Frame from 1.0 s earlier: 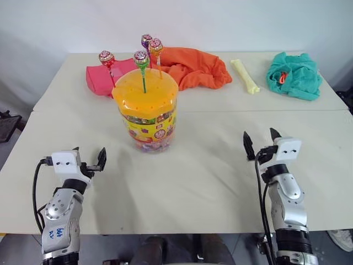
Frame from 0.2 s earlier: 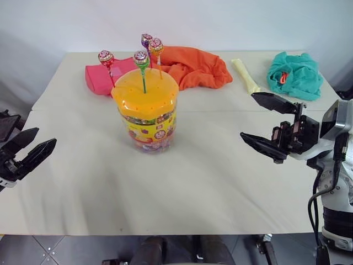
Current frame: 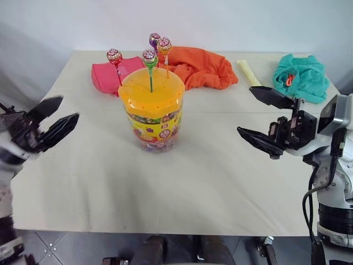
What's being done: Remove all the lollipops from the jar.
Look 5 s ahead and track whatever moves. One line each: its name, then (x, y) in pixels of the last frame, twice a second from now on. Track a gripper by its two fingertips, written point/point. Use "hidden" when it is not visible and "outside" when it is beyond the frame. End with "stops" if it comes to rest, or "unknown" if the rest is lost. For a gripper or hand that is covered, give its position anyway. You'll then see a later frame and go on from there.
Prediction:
red lollipop: (116, 66) (96, 62) (52, 40) (64, 172) (65, 169) (63, 170) (58, 180) (60, 178) (68, 175) (77, 172) hidden
orange lollipop: (165, 55) (154, 55) (152, 56) (163, 55) (158, 56) (154, 56) (143, 54) (165, 19) (219, 68) (261, 136) (257, 134)
green lollipop: (151, 68) (139, 69) (135, 70) (146, 68) (142, 69) (138, 69) (128, 69) (130, 68) (136, 68) (141, 68) (135, 67)
purple lollipop: (156, 49) (145, 49) (142, 49) (152, 50) (148, 49) (143, 49) (132, 48) (136, 47) (142, 48) (147, 49) (138, 48)
left gripper: (63, 97)/(79, 114) (95, 64)/(104, 75) (65, 36)/(67, 37) (72, 172)/(74, 173) (65, 169)/(78, 170) (33, 118)/(49, 131) (68, 120)/(81, 134) (72, 120)/(84, 134) (92, 133)/(101, 150) (113, 149)/(120, 169) (86, 136)/(97, 152)
right gripper: (237, 128)/(249, 88) (233, 120)/(246, 83) (228, 119)/(242, 83) (212, 136)/(221, 101) (209, 138)/(217, 105) (174, 100)/(186, 73) (138, 72)/(154, 56) (157, 27)/(161, 24) (214, 72)/(218, 67) (258, 140)/(265, 135) (212, 109)/(221, 81)

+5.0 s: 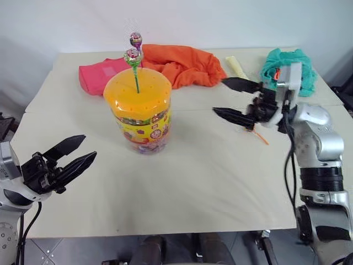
orange lollipop: (257, 134) hidden hidden (258, 133) (257, 133) (254, 132) (252, 132) hidden hidden hidden (249, 129)
green lollipop: (135, 67) (135, 67) (132, 72) (224, 74) (280, 117) (290, 145) (290, 146) (286, 143) stops
purple lollipop: (138, 48) (138, 47) (136, 47) (138, 47) (137, 48) (133, 48) (134, 47) (129, 48) (126, 46) (179, 70) (268, 133)
left gripper: (86, 136)/(97, 152) (85, 135)/(97, 150) (87, 134)/(99, 149) (109, 140)/(118, 159) (127, 149)/(132, 171) (119, 143)/(126, 164) (73, 122)/(87, 135) (61, 117)/(77, 129) (63, 113)/(80, 126) (92, 126)/(104, 143) (129, 153)/(134, 174)
right gripper: (212, 109)/(221, 81) (132, 98)/(141, 67) (127, 81)/(130, 77) (219, 81)/(221, 78) (276, 123)/(279, 118) (271, 134)/(281, 121) (170, 76)/(182, 59) (117, 58)/(132, 44) (115, 50)/(121, 44) (171, 70)/(173, 66) (262, 134)/(265, 129)

